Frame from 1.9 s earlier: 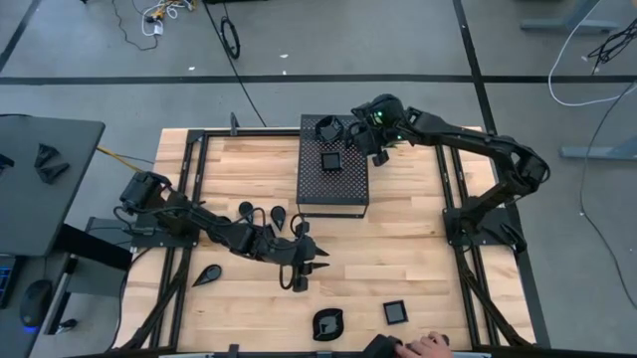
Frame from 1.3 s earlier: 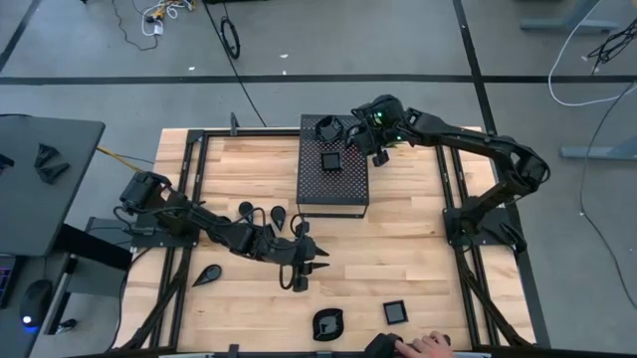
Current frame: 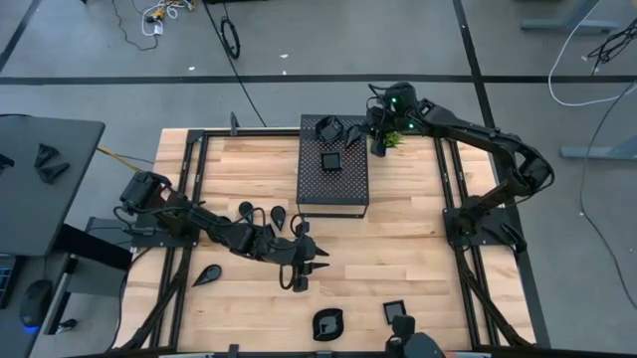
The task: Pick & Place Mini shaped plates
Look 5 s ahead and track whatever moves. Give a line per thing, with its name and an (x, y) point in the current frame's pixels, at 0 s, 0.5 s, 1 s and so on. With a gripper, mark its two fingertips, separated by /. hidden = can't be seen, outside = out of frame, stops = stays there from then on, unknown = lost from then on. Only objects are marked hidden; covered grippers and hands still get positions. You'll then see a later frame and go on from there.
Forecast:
robot's right gripper: (359, 129)/(359, 129) (359, 132)/(359, 132) (360, 133)/(360, 133) (361, 132)/(361, 131) (360, 149)/(360, 149) (375, 253)/(375, 252) (405, 331)/(399, 322) (400, 330)/(395, 323) (396, 318)/(394, 315) (394, 317)/(392, 314) (392, 315)/(390, 312)

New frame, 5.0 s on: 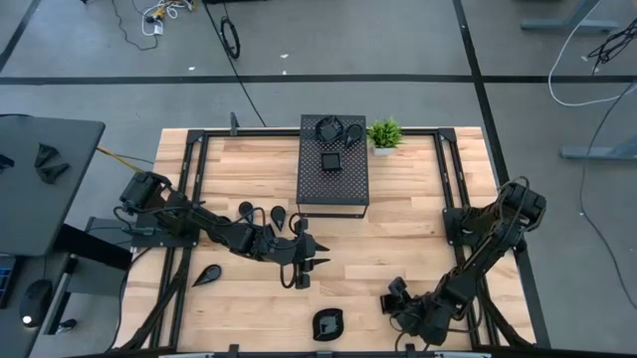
black square mini plate: (391, 303) (392, 293) (395, 288) (398, 283) (397, 284) (396, 286) (370, 266) (328, 161) (329, 157) (334, 157) (337, 157)
robot's right gripper: (392, 315)/(390, 312) (390, 309)/(386, 301) (392, 305)/(388, 295) (397, 297)/(394, 287) (401, 288)/(400, 282) (401, 286)/(401, 286) (377, 272)/(377, 272) (333, 169)/(333, 169) (331, 163)/(331, 163) (337, 160)/(337, 160) (339, 163)/(339, 162)

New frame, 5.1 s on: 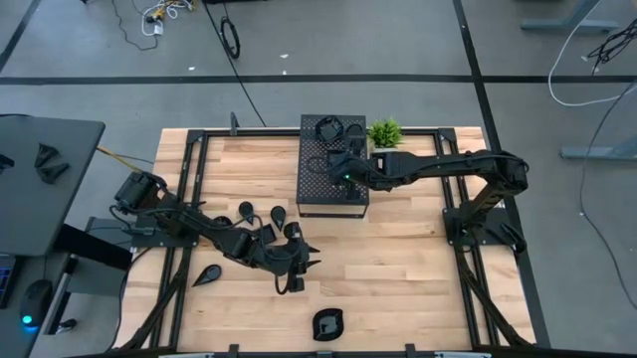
black leaf-shaped mini plate: (327, 324) (327, 324) (327, 324) (327, 324) (327, 324) (327, 324) (328, 324) (332, 319) (341, 294) (342, 253) (337, 201)
robot's left gripper: (320, 252)/(321, 261) (320, 252)/(321, 261) (319, 254)/(319, 262) (324, 258)/(325, 266) (306, 328)/(304, 331) (318, 325)/(311, 329) (318, 325)/(311, 328) (319, 325)/(317, 326) (327, 314)/(326, 314) (335, 217)/(335, 217) (315, 146)/(315, 146)
robot's right gripper: (339, 163)/(339, 162) (340, 169)/(341, 161) (364, 193)/(364, 190) (371, 264)/(371, 264) (367, 262)/(367, 261) (365, 258)/(365, 257) stops

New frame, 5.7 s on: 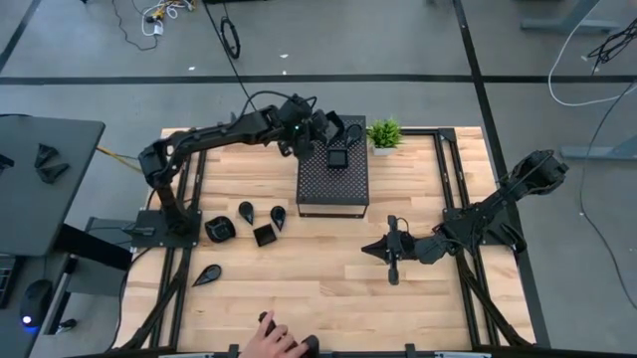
black square mini plate: (265, 235) (265, 235) (265, 235) (265, 235) (265, 235) (265, 235) (265, 235) (265, 235) (264, 234) (265, 235) (277, 247)
robot's left gripper: (319, 136)/(319, 137) (320, 132)/(320, 132) (320, 135)/(318, 137) (323, 134)/(319, 140) (310, 195)/(309, 199) (271, 268)/(272, 269) (270, 246)/(274, 255) (269, 240)/(271, 245) (266, 240)/(268, 245) (266, 243)/(266, 243) (273, 256)/(273, 256)

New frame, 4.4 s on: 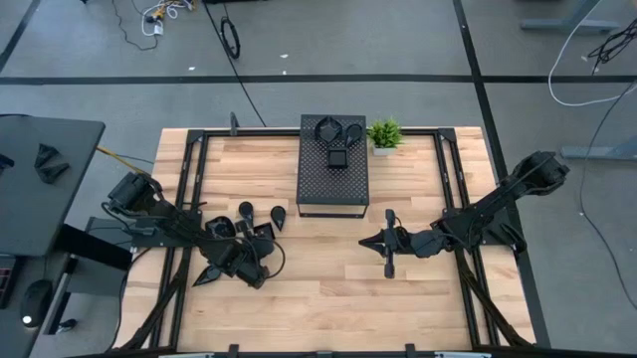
black square mini plate: (264, 233) (272, 244) (304, 243) (348, 180) (340, 147) (339, 152) stops
robot's left gripper: (266, 242)/(267, 243) (269, 253)/(269, 253) (304, 263)/(304, 264) (347, 185)/(347, 185) (339, 160)/(339, 160) (339, 163)/(339, 163) stops
robot's right gripper: (359, 243)/(359, 242) (359, 243)/(359, 242) (359, 248)/(359, 247) (364, 262)/(364, 261) stops

